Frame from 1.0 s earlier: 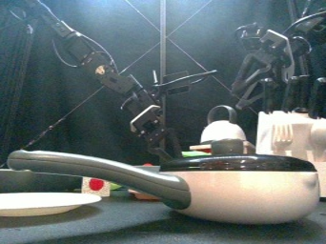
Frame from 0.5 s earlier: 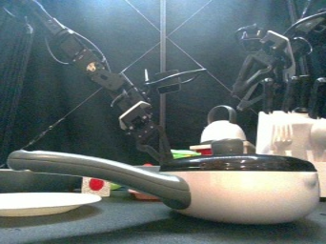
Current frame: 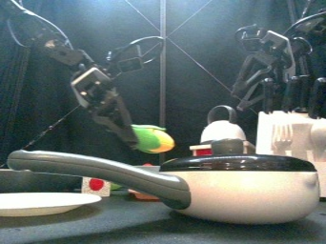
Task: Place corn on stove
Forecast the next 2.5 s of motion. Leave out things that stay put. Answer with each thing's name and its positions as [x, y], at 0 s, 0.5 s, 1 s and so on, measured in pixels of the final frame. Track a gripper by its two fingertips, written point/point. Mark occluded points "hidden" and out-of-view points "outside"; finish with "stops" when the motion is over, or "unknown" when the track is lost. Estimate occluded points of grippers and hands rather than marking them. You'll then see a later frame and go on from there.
toy corn with green husk: [151, 139] [88, 127] [64, 138] [40, 150] [26, 157] [27, 157]
left gripper: [137, 143]/[134, 141] [71, 128]/[72, 128] [47, 138]/[51, 138] [22, 148]/[30, 148] [12, 151]/[22, 152] [23, 143]/[31, 145]

